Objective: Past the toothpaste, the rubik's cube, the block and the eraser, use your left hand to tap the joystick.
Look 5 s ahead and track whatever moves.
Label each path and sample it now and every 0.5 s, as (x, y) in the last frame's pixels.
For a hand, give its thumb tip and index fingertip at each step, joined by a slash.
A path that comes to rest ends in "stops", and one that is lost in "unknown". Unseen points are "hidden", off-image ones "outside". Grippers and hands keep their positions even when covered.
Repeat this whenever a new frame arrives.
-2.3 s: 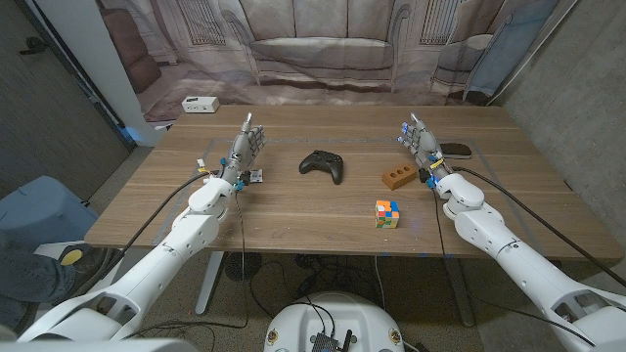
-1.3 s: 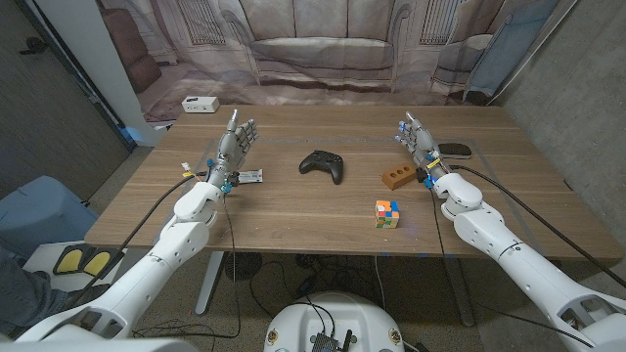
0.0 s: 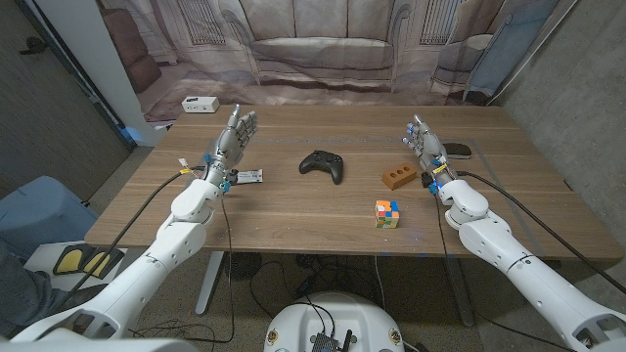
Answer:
left robot hand: (238, 105)/(253, 112) (240, 102)/(255, 109) (245, 100)/(260, 107) (251, 99)/(267, 110) (252, 99)/(266, 110) (256, 98)/(265, 108) (267, 99)/(269, 108) (279, 100)/(270, 107) (289, 103)/(276, 107) (298, 106)/(281, 107) (304, 108)/(285, 108)
right robot hand: (415, 115)/(409, 125) (417, 114)/(411, 124) (420, 114)/(414, 124) (423, 115)/(416, 125) (424, 117)/(417, 127) (425, 118)/(419, 128) (427, 119)/(421, 129) (430, 117)/(424, 126) stops

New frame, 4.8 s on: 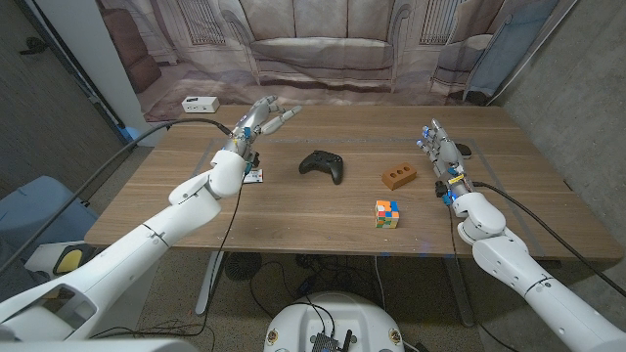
left robot hand: (301, 108)/(284, 108) (307, 108)/(287, 108) (314, 113)/(293, 108) (319, 116)/(297, 110) (324, 120)/(301, 111) (329, 124)/(306, 114) (333, 128)/(311, 117) (335, 131)/(313, 121) (336, 135)/(314, 125) (336, 138)/(314, 128) (337, 141)/(315, 131)

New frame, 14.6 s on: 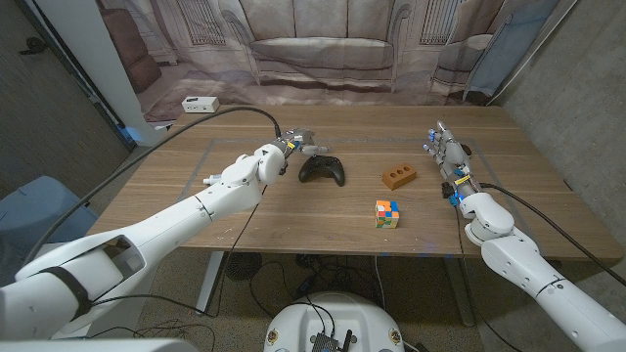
left robot hand: (333, 150)/(314, 144) (332, 147)/(314, 139) (331, 145)/(314, 134) (329, 145)/(315, 130) (328, 144)/(316, 126) (326, 141)/(314, 122) (324, 137)/(310, 119) (320, 132)/(305, 116) (313, 126)/(297, 114) (303, 120)/(290, 113) (292, 114)/(283, 112)

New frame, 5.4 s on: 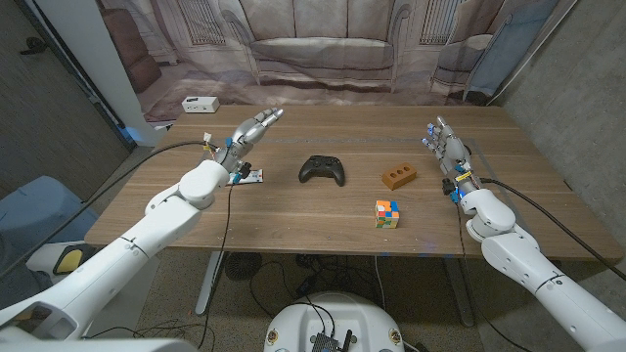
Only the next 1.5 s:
left robot hand: (283, 110)/(277, 110) (273, 106)/(272, 113) (263, 105)/(269, 114) (257, 107)/(265, 113)

